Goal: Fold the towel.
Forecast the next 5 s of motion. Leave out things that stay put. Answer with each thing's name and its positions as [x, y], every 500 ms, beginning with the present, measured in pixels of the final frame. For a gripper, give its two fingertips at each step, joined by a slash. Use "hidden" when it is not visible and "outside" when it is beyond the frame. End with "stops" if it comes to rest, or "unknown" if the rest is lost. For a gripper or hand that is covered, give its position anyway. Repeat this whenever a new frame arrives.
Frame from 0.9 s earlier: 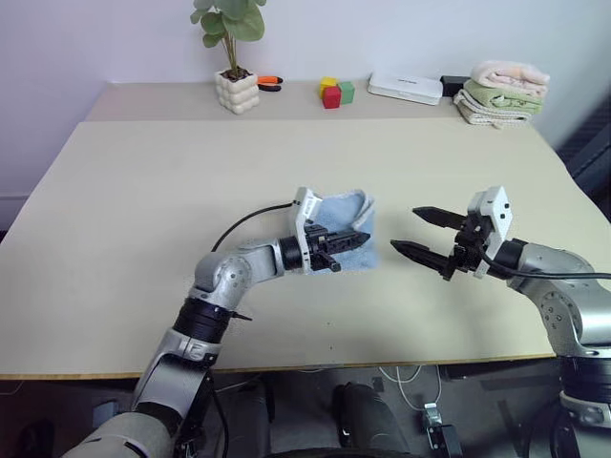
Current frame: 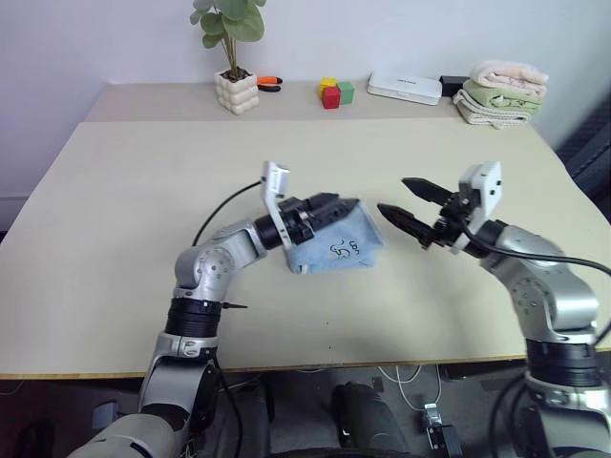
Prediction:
light blue towel: [333, 237] [331, 237] [329, 239] [324, 236] [326, 236] [326, 235] [323, 235] [323, 235] [318, 236] [311, 235] [348, 206]
left gripper: [339, 196]/[360, 199] [333, 199]/[340, 199] [324, 210]/[328, 210] [306, 214]/[310, 214] [303, 208]/[312, 208] [271, 196]/[293, 212] [234, 213]/[243, 243] [221, 223]/[225, 257] [221, 221]/[229, 253] [224, 219]/[232, 252] [225, 222]/[234, 253]
right gripper: [401, 180]/[377, 204] [358, 181]/[350, 187] [352, 206]/[347, 208] [370, 220]/[364, 223] [390, 199]/[380, 202] [395, 184]/[390, 186] [373, 215]/[381, 226] [359, 231]/[371, 248] [347, 227]/[359, 248] [332, 237]/[337, 242] [371, 203]/[374, 207]

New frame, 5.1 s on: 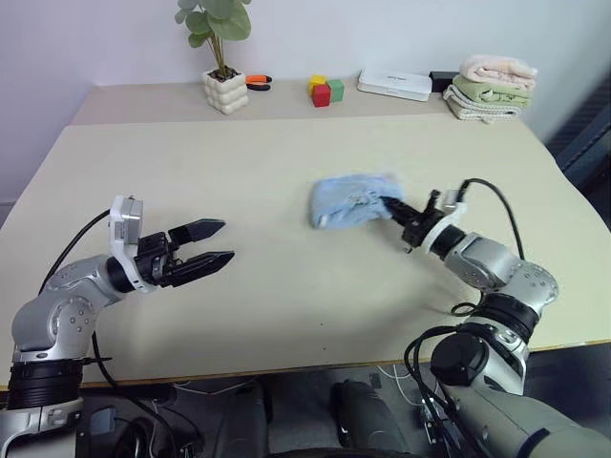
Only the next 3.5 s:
light blue towel: [355, 200] [494, 200] [501, 206] [489, 209] [487, 210] [487, 211] [494, 214] [497, 216]
left gripper: [225, 222]/[235, 253] [234, 213]/[240, 243] [236, 211]/[243, 242] [236, 212]/[243, 242] [234, 211]/[241, 241] [233, 211]/[240, 240] [230, 213]/[240, 244] [219, 227]/[231, 260]
right gripper: [379, 197]/[381, 200] [513, 203]/[511, 206] [506, 216]/[503, 218] [486, 214]/[481, 217] [501, 207]/[490, 217] [496, 196]/[474, 214] [374, 178]/[342, 202] [364, 215]/[352, 263]

